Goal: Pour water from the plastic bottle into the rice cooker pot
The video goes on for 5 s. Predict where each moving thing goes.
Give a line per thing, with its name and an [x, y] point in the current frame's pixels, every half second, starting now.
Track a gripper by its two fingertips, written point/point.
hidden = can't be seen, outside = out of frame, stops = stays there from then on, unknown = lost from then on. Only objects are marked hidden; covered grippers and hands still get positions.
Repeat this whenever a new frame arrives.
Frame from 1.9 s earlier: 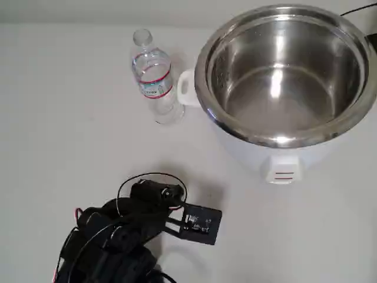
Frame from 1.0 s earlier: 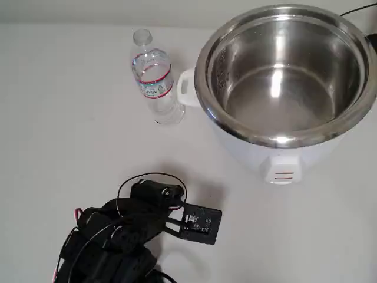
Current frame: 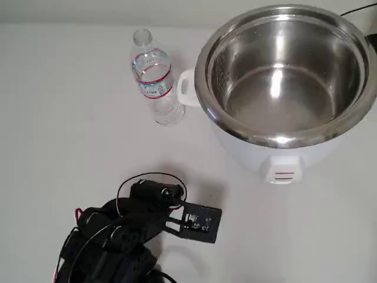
clear plastic water bottle: [157, 82] [157, 82] [157, 82] [157, 82] [159, 81] [170, 72] [175, 43] [180, 13] [198, 5] [223, 9] [250, 31]
gripper: [182, 193]/[182, 193] [162, 187]/[156, 175] [150, 134]/[121, 133] [166, 98]/[126, 98] [180, 87]/[139, 84] [185, 82]/[172, 80] [159, 41]/[148, 40] [157, 12]/[143, 8] [187, 3]/outside outside outside

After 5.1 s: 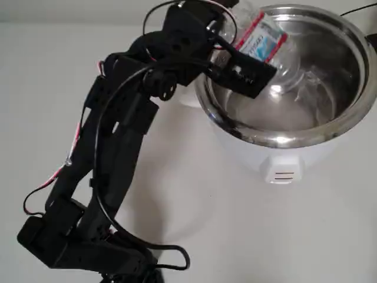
clear plastic water bottle: [255, 38] [258, 43] [261, 43] [264, 43] [264, 44] [265, 44] [244, 36] [198, 49] [152, 62] [141, 69] [153, 74]
gripper: [225, 1]/outside outside outside outside outside [241, 1]/outside [203, 7]/outside outside [132, 50]/[118, 48] [157, 86]/[146, 85] [172, 85]/[149, 84]

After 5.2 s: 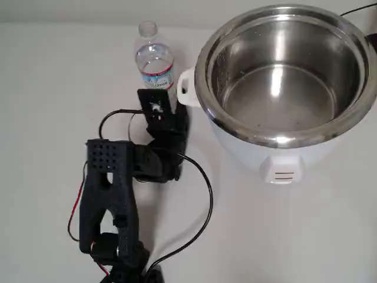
clear plastic water bottle: [158, 75] [165, 70] stops
gripper: [180, 85]/[148, 83] [189, 83]/[154, 80] [185, 92]/[149, 88] [183, 95]/[145, 89] [184, 77]/[144, 70] [184, 85]/[146, 72] [180, 106]/[146, 84] [184, 136]/[175, 105] [180, 189]/[180, 189] [177, 192]/[177, 192] [177, 192]/[177, 192]

